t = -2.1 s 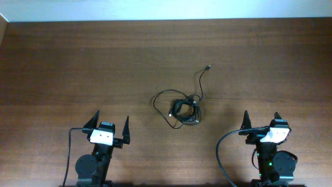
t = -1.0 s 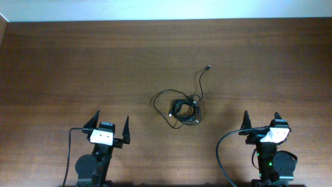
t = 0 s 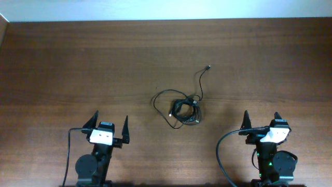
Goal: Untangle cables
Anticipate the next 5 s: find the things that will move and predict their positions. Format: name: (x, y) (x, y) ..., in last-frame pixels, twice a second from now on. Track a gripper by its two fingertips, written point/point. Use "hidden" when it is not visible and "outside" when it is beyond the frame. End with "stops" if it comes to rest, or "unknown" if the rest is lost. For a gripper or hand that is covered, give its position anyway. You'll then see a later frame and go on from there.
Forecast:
robot's left gripper: (99, 112)/(126, 116) (99, 111)/(126, 116) (95, 109)/(124, 114) (94, 115)/(122, 118) (94, 115)/(122, 118) (94, 115)/(122, 118) (96, 106)/(125, 112) (102, 83)/(130, 90) (128, 92)/(148, 101) (119, 102)/(141, 105) (126, 102)/(150, 104)

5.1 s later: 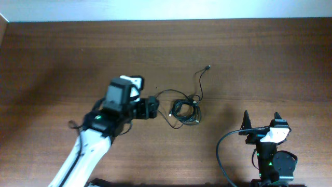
tangled black cables: (184, 108) (184, 108) (171, 106) (168, 104) (168, 104) (169, 104) (172, 97) (168, 96) (168, 93) (170, 99) (167, 100)
robot's left gripper: (135, 102)/(156, 103) (173, 111)/(182, 109) (169, 112)/(169, 112) (149, 107)/(156, 105) (157, 101)/(168, 100) (158, 99)/(164, 103) (153, 88)/(153, 88) (149, 93)/(150, 93) (155, 103)/(155, 103) (150, 100)/(150, 100) (147, 92)/(147, 92)
robot's right gripper: (247, 111)/(274, 113) (246, 111)/(274, 113) (247, 111)/(274, 113) (246, 111)/(274, 113) (246, 111)/(274, 113) (246, 111)/(274, 113) (244, 111)/(271, 112) (223, 122)/(226, 120) (176, 115)/(183, 114) (165, 113)/(165, 113) (173, 113)/(179, 112)

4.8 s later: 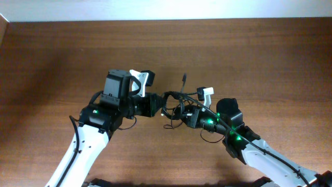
tangled black cables: (175, 105) (155, 94) (159, 97) (163, 100) (169, 106) (175, 110) (179, 111) (176, 111) (172, 111) (173, 106) (178, 98)
robot's left gripper: (164, 101)/(164, 101) (136, 89)/(136, 89) (160, 98)/(160, 98) (146, 94)/(146, 94) (155, 97)/(155, 97) (165, 101)/(165, 101) (176, 107)/(176, 107) (168, 101)/(168, 101) (151, 92)/(151, 92) (164, 100)/(164, 100) (154, 92)/(170, 93)
robot's right gripper: (175, 110)/(175, 110) (175, 102)/(180, 106) (181, 105)/(181, 105) (173, 116)/(174, 113) (177, 111)/(187, 113) (177, 107)/(177, 107) (177, 105)/(177, 105) (181, 100)/(182, 100) (176, 113)/(183, 101) (179, 110)/(181, 105) (184, 95)/(184, 95)

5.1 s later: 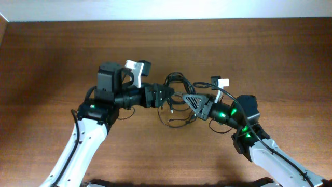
tangled black cables: (178, 97) (177, 97) (174, 95) (169, 96) (172, 105) (174, 110) (167, 109) (150, 95) (161, 96) (171, 97) (171, 94)
robot's left gripper: (158, 89)/(173, 91) (164, 85)/(168, 88) (165, 91)/(169, 92) (150, 83)/(150, 83) (169, 101)/(169, 102) (170, 105)/(170, 105) (171, 97)/(171, 97) (134, 85)/(135, 84) (139, 88)/(139, 88) (172, 89)/(172, 89) (160, 93)/(162, 94)
robot's right gripper: (184, 95)/(184, 95) (182, 97)/(182, 97) (180, 97)/(180, 97) (185, 98)/(188, 94) (175, 103)/(182, 98) (178, 103)/(185, 98) (171, 110)/(171, 110) (169, 117)/(169, 117) (174, 108)/(192, 105) (184, 101)/(184, 101) (179, 94)/(179, 94)

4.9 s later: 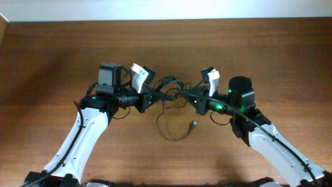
tangled black cables: (172, 95) (164, 91) (167, 92) (178, 96) (171, 91) (174, 91) (174, 90) (181, 91) (171, 97) (165, 102) (162, 104)
robot's left gripper: (163, 95)/(163, 95) (152, 79)/(153, 79) (149, 84)/(149, 84) (170, 94)/(170, 94) (164, 90)/(164, 90) (167, 90)/(167, 90) (168, 90)/(168, 90) (168, 91)/(168, 91) (146, 82)/(146, 82) (157, 90)/(157, 90) (127, 94)/(141, 87)
robot's right gripper: (181, 92)/(181, 92) (186, 100)/(187, 100) (179, 100)/(190, 97) (189, 92)/(201, 93) (186, 97)/(199, 98) (185, 91)/(196, 94) (182, 91)/(193, 94) (202, 81)/(214, 86) (221, 82)/(235, 87) (222, 97)/(235, 103) (222, 99)/(235, 105)

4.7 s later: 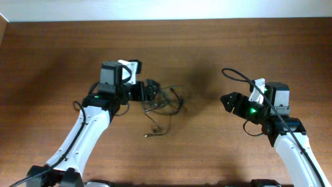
tangled black cables: (163, 103) (161, 104) (162, 102) (173, 94) (179, 104) (185, 98) (191, 96) (187, 92) (188, 94) (187, 95) (179, 97)
robot's left gripper: (140, 86)/(160, 86) (139, 93)/(147, 81) (150, 108)/(152, 103) (168, 92)/(168, 92) (176, 104)/(176, 104) (149, 95)/(165, 90) (186, 116)/(189, 93) (184, 91)/(184, 91) (181, 119)/(187, 97) (190, 106)/(192, 91) (174, 96)/(174, 96)
robot's right gripper: (222, 98)/(235, 104) (221, 101)/(234, 108) (220, 104)/(233, 111) (201, 105)/(209, 105) (189, 92)/(189, 92) (193, 84)/(193, 84) (199, 81)/(199, 81) (197, 83)/(197, 83) (197, 84)/(197, 84) (197, 84)/(197, 84) (199, 103)/(199, 103)

